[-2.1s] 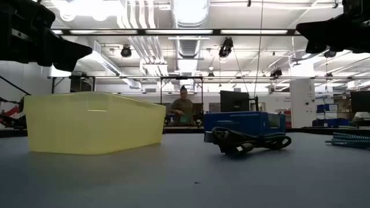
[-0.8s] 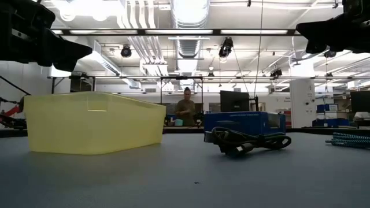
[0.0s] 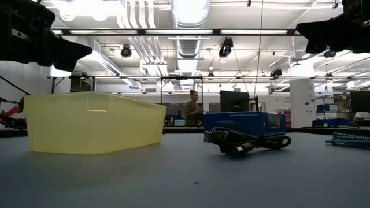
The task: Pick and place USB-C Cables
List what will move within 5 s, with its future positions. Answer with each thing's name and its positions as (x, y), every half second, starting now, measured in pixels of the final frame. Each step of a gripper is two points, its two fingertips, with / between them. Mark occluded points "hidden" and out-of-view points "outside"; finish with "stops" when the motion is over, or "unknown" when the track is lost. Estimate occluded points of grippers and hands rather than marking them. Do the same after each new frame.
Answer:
robot's left gripper: (90, 55)/(89, 55) (90, 55)/(89, 55) (90, 55)/(89, 55) (91, 25)/(91, 25) outside outside outside stops
robot's right gripper: (297, 38)/(297, 38) (297, 38)/(297, 38) (297, 37)/(297, 37) (296, 37)/(296, 37) (291, 23)/(291, 23) (272, 30)/(272, 30) (240, 32)/(240, 32) (236, 38)/(236, 38) (269, 84)/(269, 84) (268, 107)/(267, 107) (267, 118)/(252, 119)

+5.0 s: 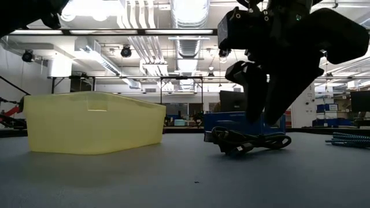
black coiled USB cable: (248, 141) (248, 141) (249, 141) (252, 126) (256, 101) (253, 34) (253, 6) (251, 2) (248, 3) (246, 3) (242, 5)
robot's right gripper: (267, 118)/(252, 119) (264, 131)/(249, 132) (256, 143)/(245, 144) (256, 142)/(254, 142) (257, 110)/(255, 111) (239, 28)/(238, 29) outside outside outside outside outside

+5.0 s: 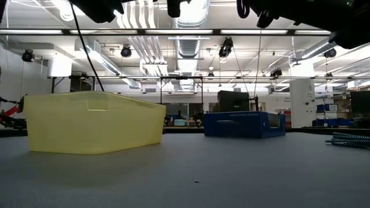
black coiled USB cable: (242, 5) (239, 6) (239, 6) (236, 7) (211, 14) (155, 38) (119, 58) (112, 79) (112, 91) hidden hidden
robot's left gripper: outside outside outside outside outside (171, 35)/(173, 33) (133, 64)/(136, 62) (128, 85)/(131, 84) (129, 100)/(132, 100) (124, 114)/(127, 114) (124, 116)/(127, 116)
robot's right gripper: outside outside outside outside outside outside outside/(252, 1) outside/(252, 3) outside/(252, 5) (252, 0)/(252, 6) (251, 4)/(252, 9)

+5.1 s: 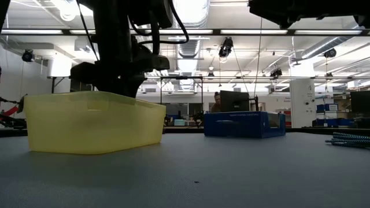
robot's left gripper: (124, 116)/(128, 116) (126, 116)/(131, 116) (122, 116)/(131, 115) (123, 76)/(132, 70) (4, 51)/(12, 47) outside outside outside outside outside outside

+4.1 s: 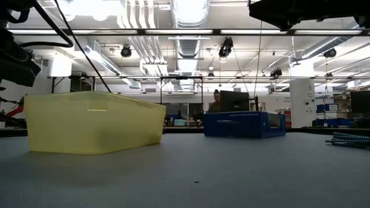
white coiled USB cable: hidden hidden hidden (3, 118) (24, 70) (66, 40) (109, 49) (119, 67) (118, 80) (114, 90) (109, 100)
robot's left gripper: outside outside outside outside (20, 74)/(22, 73) (80, 45)/(81, 44) (120, 49)/(121, 48) (125, 70)/(126, 69) (124, 87)/(125, 87) (120, 111)/(121, 111) (115, 117)/(116, 117)

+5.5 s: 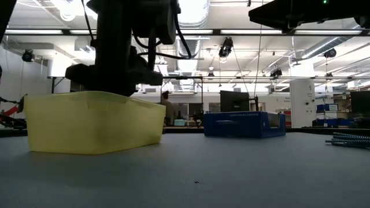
teal braided USB cable: (350, 140) (350, 140) (350, 140) (350, 140) (350, 140) (350, 140) (350, 140) (348, 140) (341, 139) (321, 122) (256, 88)
robot's left gripper: (110, 125)/(111, 125) (108, 129)/(111, 130) (110, 122)/(114, 123) (136, 83)/(137, 82) outside outside outside outside outside outside outside
robot's right gripper: (251, 13)/(252, 18) (251, 13)/(252, 18) (251, 14)/(252, 19) (251, 19)/(251, 26) (252, 30)/(251, 45) (281, 80)/(288, 91) outside outside outside (337, 123)/(337, 123) (245, 91)/(246, 92)

